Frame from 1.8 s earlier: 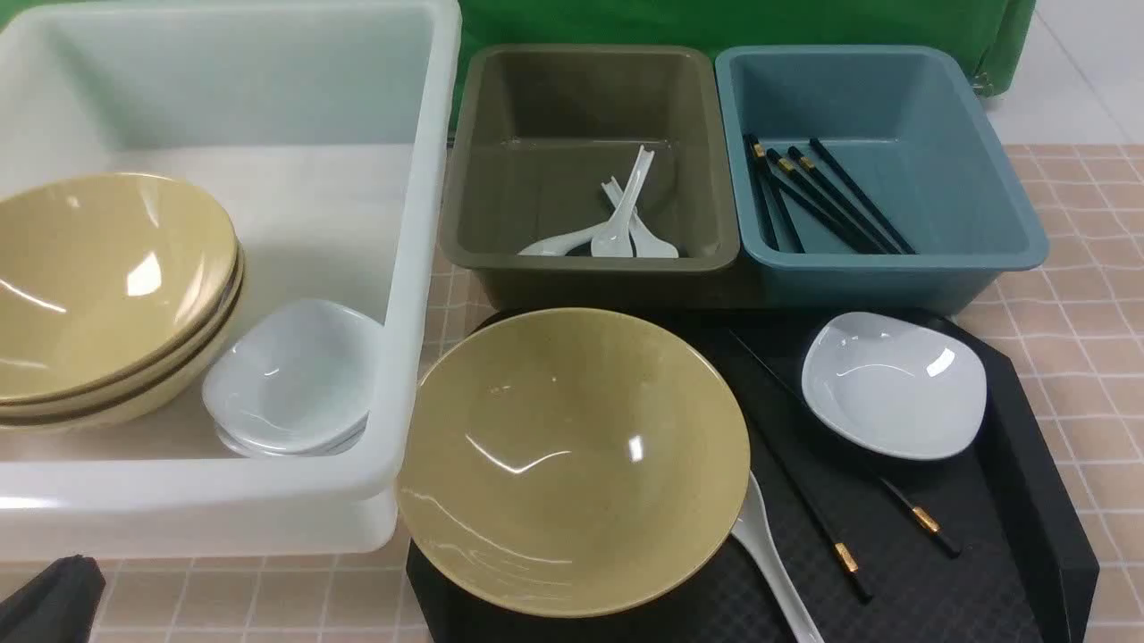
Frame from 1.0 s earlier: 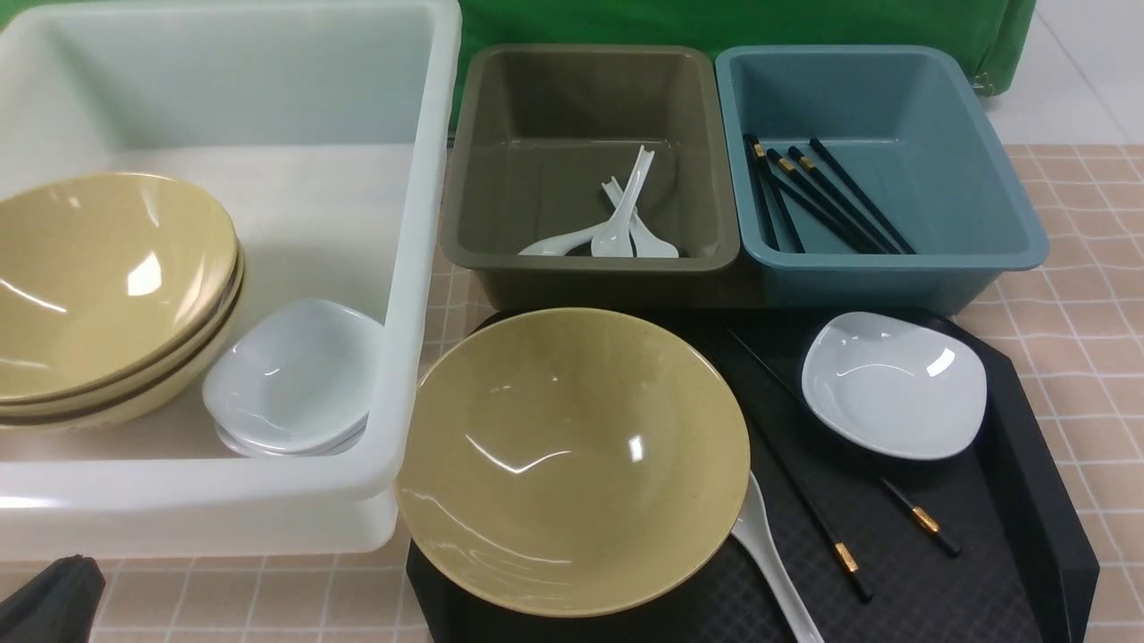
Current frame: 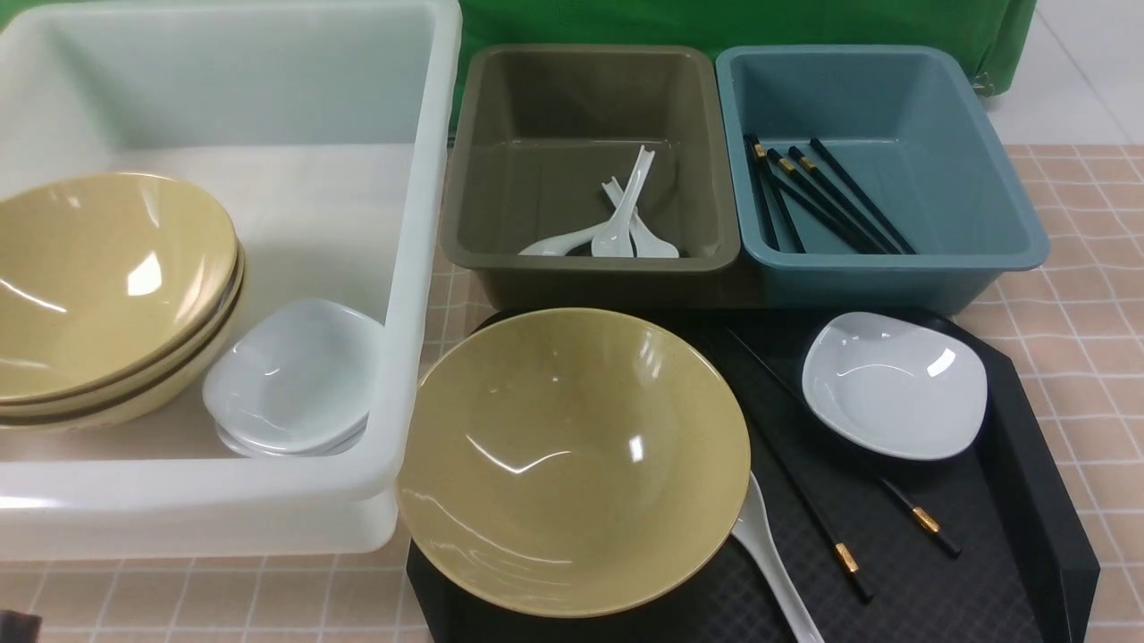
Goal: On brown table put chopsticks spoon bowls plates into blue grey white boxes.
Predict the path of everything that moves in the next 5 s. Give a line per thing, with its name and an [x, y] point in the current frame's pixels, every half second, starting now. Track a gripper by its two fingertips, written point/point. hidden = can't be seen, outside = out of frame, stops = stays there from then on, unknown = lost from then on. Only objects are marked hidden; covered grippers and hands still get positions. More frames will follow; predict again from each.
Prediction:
large yellow bowl: [572, 463] [572, 463] [572, 463] [572, 463] [573, 456] [573, 449] [574, 441] [573, 446] [619, 456] [667, 464] [669, 462]
robot's left gripper: outside outside outside [69, 131]/[71, 131] [627, 366]/[628, 367] [736, 529]/[737, 529] [829, 472]/[830, 473] [641, 430]/[641, 431] [785, 503]/[786, 504] [634, 340]/[636, 341] [529, 340]/[577, 369]
robot's right gripper: outside outside outside outside [1018, 540]/[1021, 535] [1010, 508]/[1015, 504] stops

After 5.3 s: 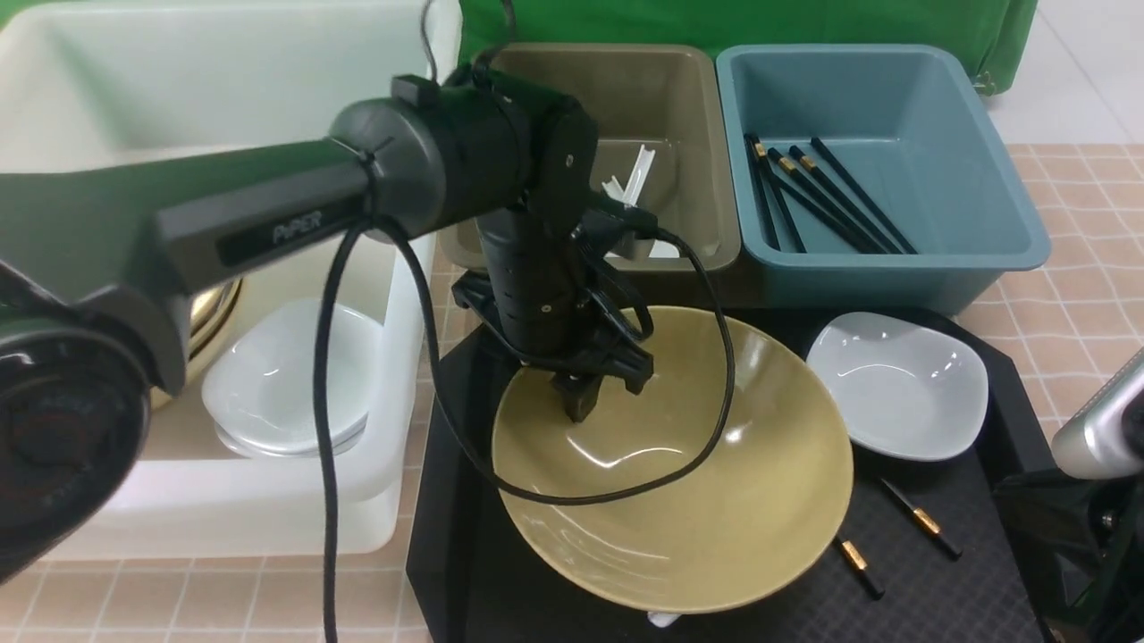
large yellow bowl: [672, 459] [685, 363] [449, 191] [103, 150] [84, 257] [77, 273] stops
small white dish: [897, 386] [897, 386] [896, 386] [896, 386] [896, 386] [896, 386] [896, 386] [896, 386] [883, 404] [863, 432] [866, 427]
black chopstick with gold band: [844, 443] [844, 443] [844, 443] [844, 443] [844, 443] [844, 443] [844, 443] [844, 443] [827, 454] [803, 470] [802, 471]
robot's left gripper: [547, 384]/[575, 400] [599, 265]/[600, 266] [231, 20]/[233, 20] outside outside outside [68, 201]/[82, 193] [423, 328]/[424, 328] [232, 498]/[233, 499] [199, 462]/[200, 463] [194, 452]/[195, 452]
robot's right gripper: [1006, 509]/[1015, 500] [1004, 510]/[1015, 500] [1005, 534]/[1017, 523] [997, 522]/[1010, 510] [991, 519]/[1006, 506] [990, 510]/[1005, 498] [947, 543]/[971, 534] [895, 444]/[938, 433] [866, 439]/[879, 436] [865, 426]/[889, 410] [897, 434]/[947, 416]

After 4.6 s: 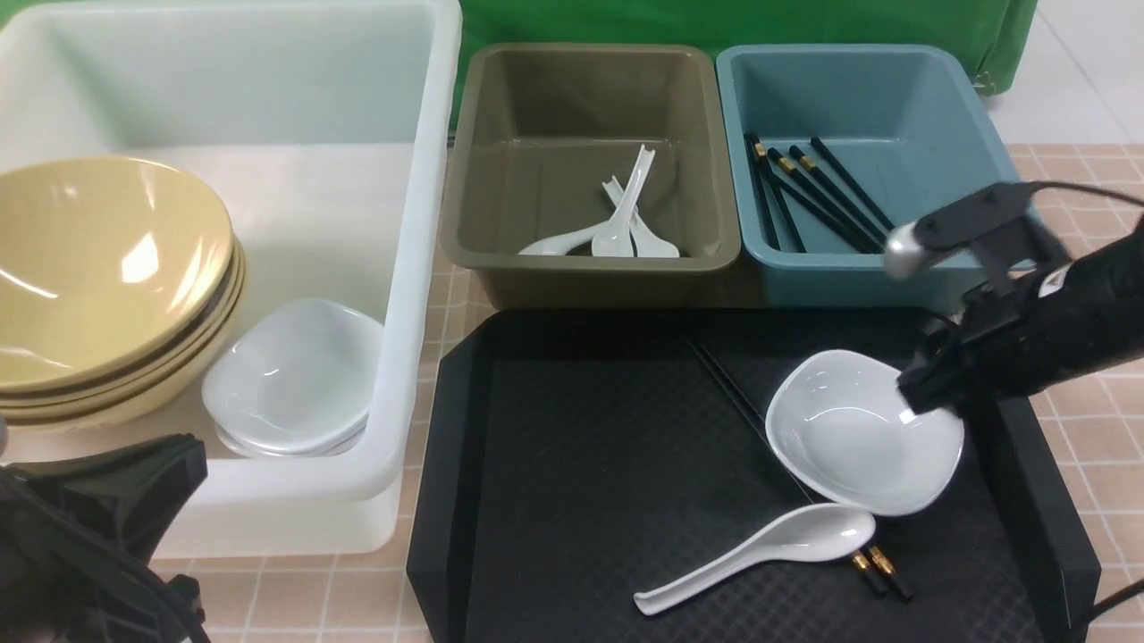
small white dish: [863, 432] [866, 425] [803, 405] [558, 349] [312, 293] [286, 343] [296, 371] stops
white soup spoon: [760, 555] [758, 552] [755, 551] [752, 553] [749, 555] [742, 539] [742, 539] [740, 540] [738, 541] [735, 532] [669, 312]
robot's left gripper: [195, 455]/[196, 455] [188, 444]/[189, 445] [102, 422]/[103, 423] [15, 409]/[17, 409] [7, 411]/[9, 411] [7, 411]/[9, 411] [18, 416]/[19, 417] [35, 416]/[37, 416] [30, 407]/[31, 408] stops
robot's right gripper: [904, 393]/[945, 372] [897, 435]/[939, 420] [938, 350]/[947, 347] [782, 122]/[792, 118] [338, 210]/[346, 201] [323, 284]/[339, 265] [376, 104]/[415, 46] [774, 305]/[802, 281] [804, 492]/[827, 463] [791, 519]/[804, 504] [775, 507]/[779, 502]

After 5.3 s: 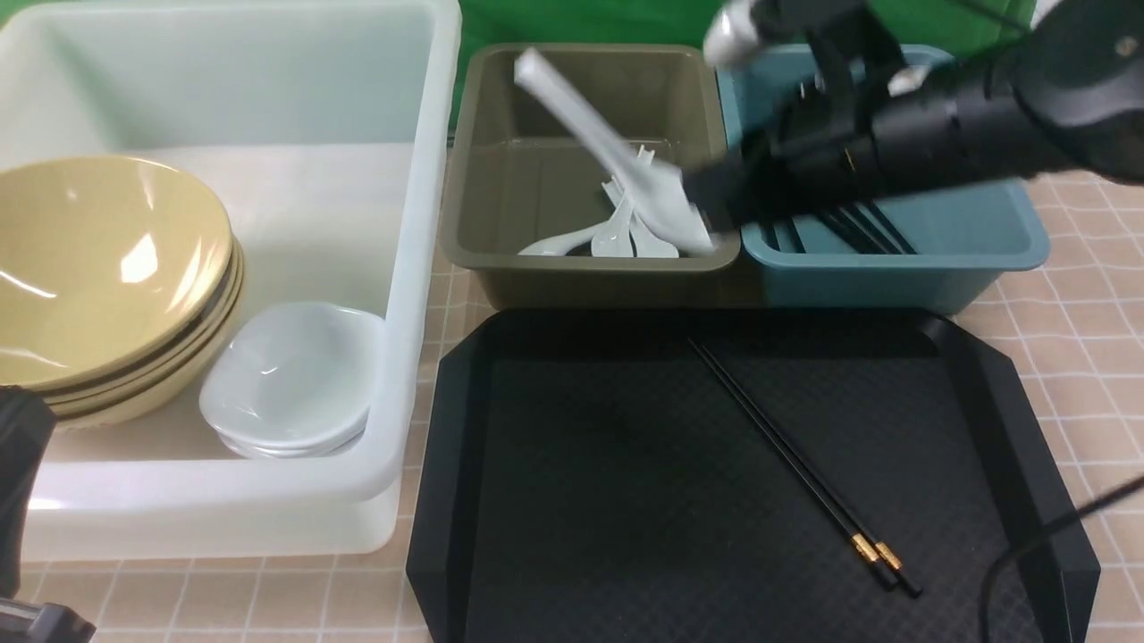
white soup spoon: [620, 155] [589, 193] [618, 220] stops
black chopstick with gold band: [792, 464] [792, 464] [792, 464] [792, 464] [749, 316] [704, 157] [769, 177] [817, 198] stops
black chopstick with gold band: [808, 468] [808, 468] [808, 468] [808, 468] [810, 466] [813, 464] [813, 464] [813, 464] [813, 464] [760, 381] [806, 121]
robot's right gripper: [692, 201]/[698, 198] [637, 170]/[665, 156] [822, 404]/[855, 378] [797, 513]/[827, 481] [762, 513]/[767, 505] [725, 229]/[733, 220] [808, 90]/[848, 70] [875, 392]/[919, 370] [825, 502]/[853, 486] [773, 427]/[779, 419] [806, 105]/[824, 95]

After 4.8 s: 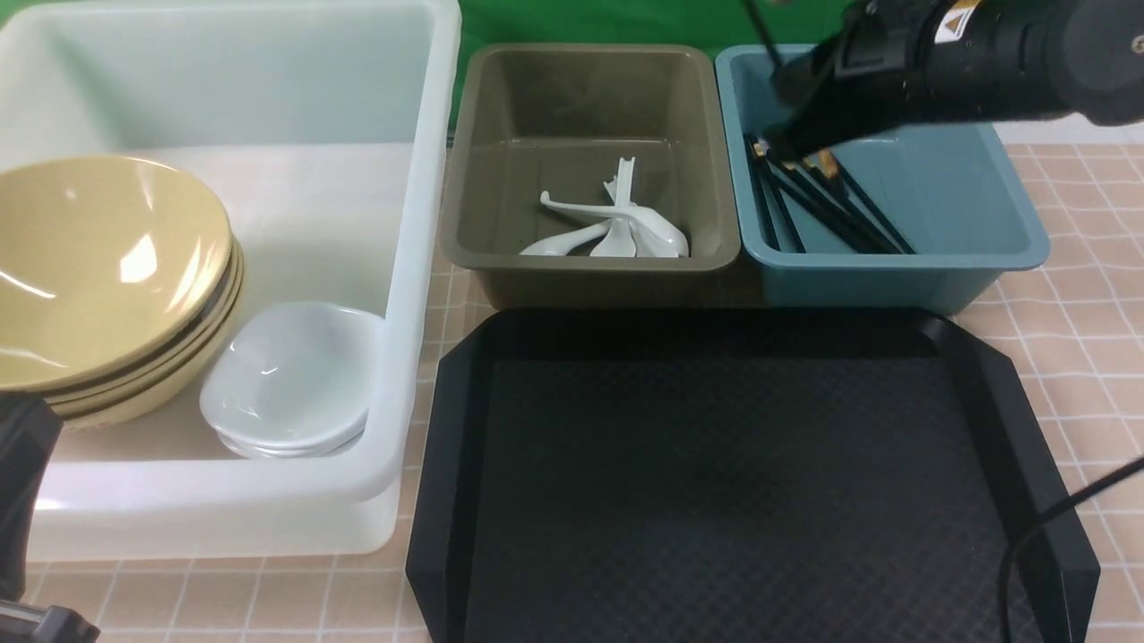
black chopstick with gold band: [788, 86] [840, 191] stops
robot's left gripper: [34, 411]/[36, 411] [33, 410]/[34, 410] [21, 399]/[22, 400] [26, 404]/[28, 404] [26, 404]/[28, 404] [28, 405]/[29, 405] [45, 420]/[46, 420] [45, 421]/[47, 421] [45, 421]/[47, 421] [95, 548]/[96, 548] [110, 580]/[110, 580]
robot's right gripper: [782, 93]/[792, 86] [836, 65]/[878, 45] outside outside outside outside outside outside stops

